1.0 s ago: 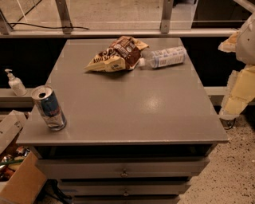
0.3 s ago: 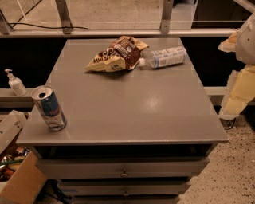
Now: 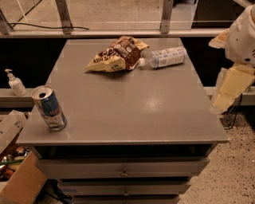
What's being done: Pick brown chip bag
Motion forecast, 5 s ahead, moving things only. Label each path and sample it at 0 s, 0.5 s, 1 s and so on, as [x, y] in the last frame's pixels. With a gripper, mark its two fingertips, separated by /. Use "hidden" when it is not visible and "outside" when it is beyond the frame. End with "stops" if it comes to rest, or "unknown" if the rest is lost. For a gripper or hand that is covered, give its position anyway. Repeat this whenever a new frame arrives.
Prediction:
brown chip bag: [118, 55] [118, 55] [118, 55] [118, 55] [118, 55] [118, 55] [118, 55] [118, 56] [118, 57] [115, 55] [104, 52]
robot gripper with yellow fingers: [216, 111]/[210, 44] [187, 103]/[183, 41] [159, 95]/[156, 37] [135, 86]/[136, 35] [116, 79]/[122, 34] [108, 75]/[116, 36] [102, 73]/[113, 38] [104, 70]/[112, 47] [107, 68]/[112, 55] [105, 62]/[109, 55] [95, 56]/[99, 49]

